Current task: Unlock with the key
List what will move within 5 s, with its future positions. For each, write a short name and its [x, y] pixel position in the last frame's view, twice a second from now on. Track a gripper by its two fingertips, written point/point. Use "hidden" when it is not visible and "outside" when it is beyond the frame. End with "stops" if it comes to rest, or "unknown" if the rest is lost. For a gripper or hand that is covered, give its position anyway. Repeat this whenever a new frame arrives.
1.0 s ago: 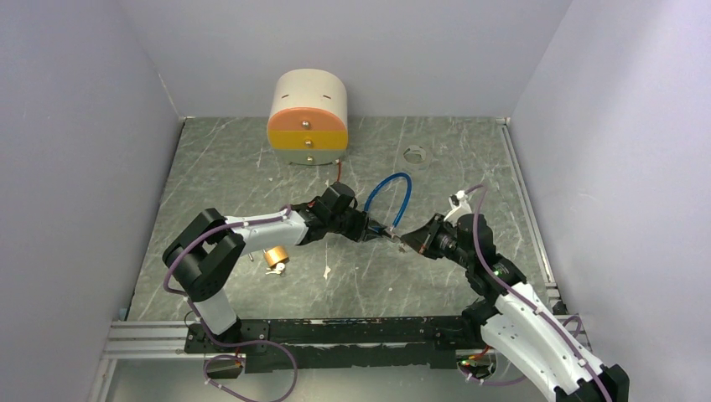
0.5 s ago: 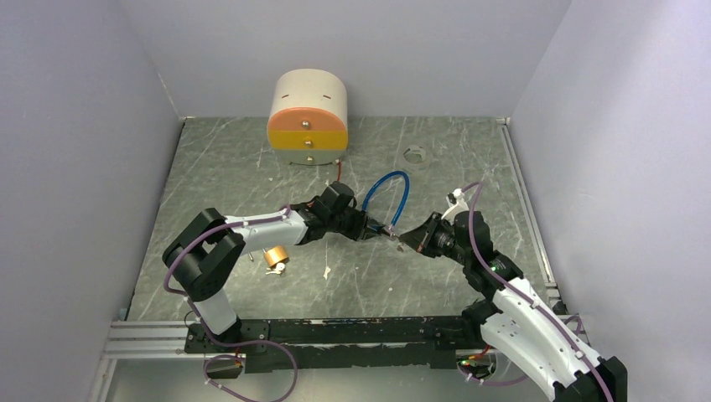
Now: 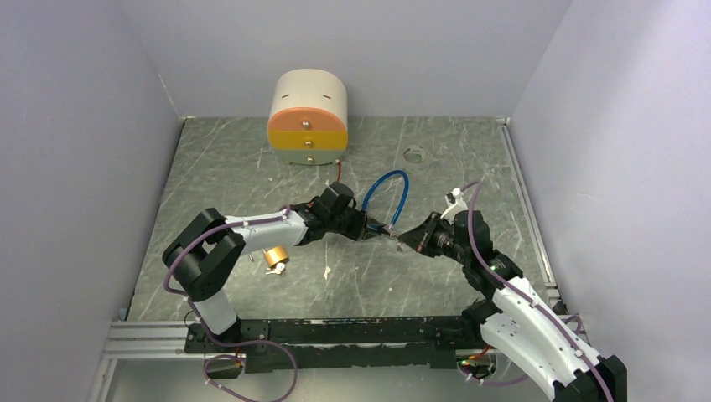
blue cable lock: [384, 203] [384, 203] [383, 202] [377, 194] [373, 178] [374, 161] [376, 159] [381, 162] [383, 170] [378, 182] [377, 199]
small silver keys: [399, 242] [398, 242] [395, 238] [389, 231] [389, 221] [396, 214] [399, 214] [400, 220] [396, 230] [383, 243] [353, 262]
robot's left gripper: [382, 229]/[383, 226] [383, 229]/[384, 226] [383, 228]/[384, 225] [377, 226]/[378, 223] [377, 207]/[377, 204] [382, 197]/[383, 194] [386, 195]/[386, 192] [384, 201]/[385, 199] [384, 206]/[385, 203] [371, 221]/[372, 218] [343, 242]/[346, 241]
robot's right gripper: [401, 237]/[401, 237] [401, 237]/[401, 237] [398, 232]/[398, 232] [390, 229]/[390, 229] [392, 215]/[392, 215] [398, 210]/[398, 210] [409, 200]/[408, 224] [410, 188]/[427, 191] [394, 193]/[403, 192] [398, 188]/[399, 188] [412, 201]/[413, 201]

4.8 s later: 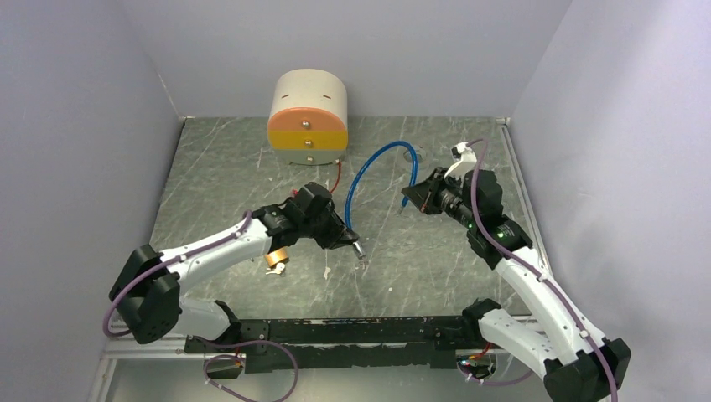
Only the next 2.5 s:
blue cable lock: [378, 193] [376, 212] [386, 224] stops
small silver keys: [363, 261] [329, 266] [321, 268] stops
robot's left gripper: [353, 239]/[356, 237] [323, 242]/[327, 242] [323, 239]/[327, 240] [319, 231]/[342, 236] [296, 189]/[329, 189] [183, 206]/[218, 196]
robot's right gripper: [407, 189]/[408, 189] [429, 223]/[433, 224] [440, 224]/[460, 231] [448, 202]/[471, 212] [464, 192]/[497, 209] [534, 182]/[568, 208]

